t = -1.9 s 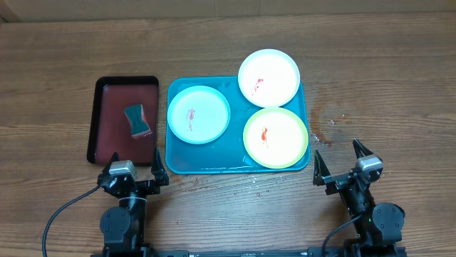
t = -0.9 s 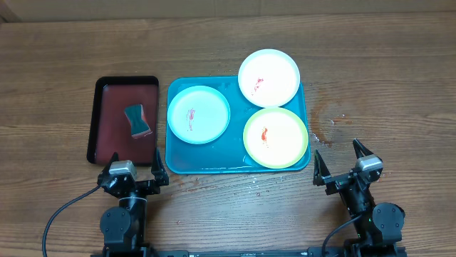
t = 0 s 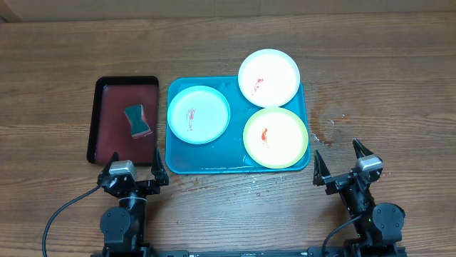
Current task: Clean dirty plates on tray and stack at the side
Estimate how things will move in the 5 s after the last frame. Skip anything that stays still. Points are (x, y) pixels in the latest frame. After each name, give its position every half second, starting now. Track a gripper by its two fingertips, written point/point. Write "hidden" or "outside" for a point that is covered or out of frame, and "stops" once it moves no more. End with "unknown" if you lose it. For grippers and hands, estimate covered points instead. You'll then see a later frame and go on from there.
robot's left gripper: (118, 154)/(155, 149) (118, 154)/(155, 149) (118, 154)/(155, 149) (111, 152)/(150, 147) (98, 140)/(142, 134) (90, 118)/(138, 114) (103, 116)/(148, 113) (125, 108)/(164, 102) (98, 103)/(138, 94) (88, 105)/(127, 94) (97, 111)/(131, 102)
robot's right gripper: (316, 151)/(353, 141) (316, 151)/(353, 141) (317, 151)/(353, 141) (318, 150)/(355, 140) (331, 149)/(373, 138) (337, 140)/(381, 129) (322, 101)/(361, 97) (280, 86)/(303, 88) (232, 96)/(250, 97) (227, 111)/(236, 110) (231, 115)/(235, 115)

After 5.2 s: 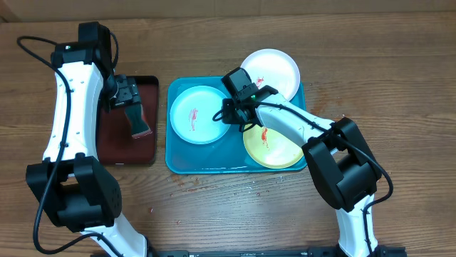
green and pink sponge: (138, 121) (138, 121) (138, 121) (141, 110) (145, 97) (169, 102) (183, 116) (192, 124) (197, 120) (185, 129) (195, 116)
robot's left gripper: (99, 113)/(131, 103) (114, 112)/(131, 107) (133, 125)/(142, 122) (139, 122)/(139, 122) (142, 101)/(142, 101) (176, 99)/(176, 99) (181, 115)/(181, 115) (198, 124)/(198, 124) (192, 113)/(192, 113) (184, 136)/(184, 136) (196, 118)/(197, 118)
robot's right gripper: (232, 115)/(233, 115) (232, 115)/(233, 115) (232, 115)/(233, 115) (232, 115)/(233, 115) (232, 116)/(232, 116) (231, 119)/(232, 119) (231, 119)/(231, 119) (232, 120)/(232, 120) (231, 120)/(232, 120) (231, 121)/(231, 121) (230, 125)/(230, 125)

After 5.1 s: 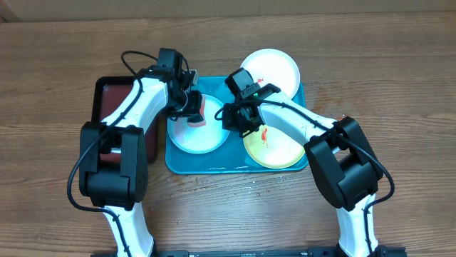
green and pink sponge: (197, 113) (196, 122) (196, 132) (186, 136) (197, 122) (208, 114) (204, 117) (188, 120) (180, 117) (180, 110) (176, 99)
robot's left gripper: (196, 112)/(196, 112) (188, 113)/(188, 113) (215, 129)/(215, 129) (180, 133)/(180, 133) (191, 104)/(191, 104) (213, 116)/(213, 116) (215, 125)/(215, 125) (187, 108)/(187, 108) (186, 140)/(186, 140) (209, 108)/(209, 108) (172, 88)/(172, 88)

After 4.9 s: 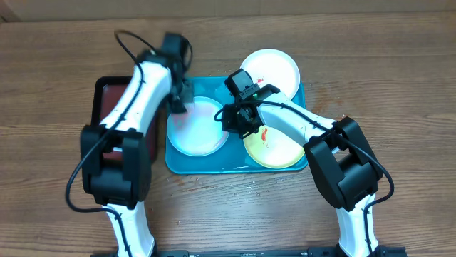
green and pink sponge: (179, 105) (164, 78) (158, 76) (163, 82) (167, 80) (167, 79) (165, 81) (166, 82) stops
light blue plate: (198, 126) (202, 126) (213, 110) (218, 86) (215, 77) (218, 73) (224, 71) (234, 81) (224, 97) (328, 71) (343, 102)
robot's left gripper: (178, 102)/(178, 102) (161, 66)/(161, 66) (157, 68)/(157, 68) (164, 79)/(164, 79) (167, 75)/(167, 75) (167, 74)/(167, 74) (165, 77)/(165, 77) stops
robot's right gripper: (229, 129)/(229, 129) (233, 130)/(233, 130) (247, 107)/(247, 107) (251, 93)/(251, 93) (247, 86)/(247, 86) (248, 83)/(248, 83) (254, 82)/(254, 82) (265, 89)/(265, 89) (260, 99)/(260, 99) (357, 92)/(357, 92) (373, 124)/(373, 125)

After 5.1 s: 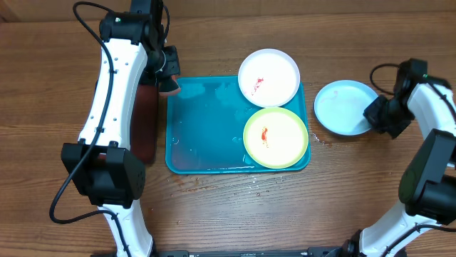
green and pink sponge: (168, 83) (169, 81) (170, 80) (170, 81) (170, 81) (170, 82) (170, 82) (170, 82) (171, 86) (181, 102) (189, 117)
yellow plate: (276, 138) (276, 138) (275, 138) (274, 138) (256, 134) (242, 131) (242, 131) (238, 131) (230, 129) (217, 126) (207, 124)
robot's left gripper: (167, 78)/(167, 78) (167, 77)/(168, 77) (169, 75)/(169, 75) (169, 75)/(169, 75) (169, 75)/(169, 75) (169, 77)/(169, 77) (169, 78)/(169, 78) (169, 78)/(169, 78) (169, 78)/(169, 78) (173, 96)/(173, 96) (191, 115)/(191, 115)
robot's right gripper: (371, 128)/(371, 128) (359, 129)/(365, 135) (306, 132)/(317, 135) (301, 149)/(307, 151) (288, 155)/(293, 156) (243, 144)/(253, 145) (268, 129)/(282, 133) (268, 139)/(279, 141) (257, 135)/(257, 135) (240, 134)/(241, 134) (239, 132)/(239, 132)

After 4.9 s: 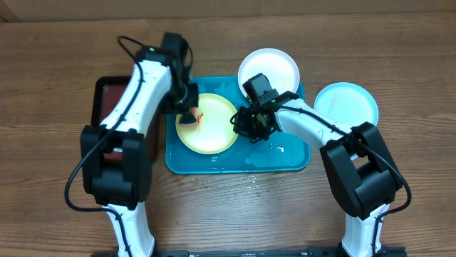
green and pink sponge: (188, 115) (190, 126) (212, 124) (209, 125) (206, 126) (199, 113) (201, 106) (210, 111) (202, 131) (201, 118) (209, 104)
robot's left gripper: (188, 112)/(189, 112) (189, 123)/(189, 123) (211, 122)/(211, 122) (183, 114)/(183, 114) (209, 123)/(209, 123) (193, 104)/(193, 104) (202, 99)/(202, 99) (213, 111)/(213, 111) (203, 134)/(203, 134) (188, 110)/(188, 110) (222, 108)/(223, 108)

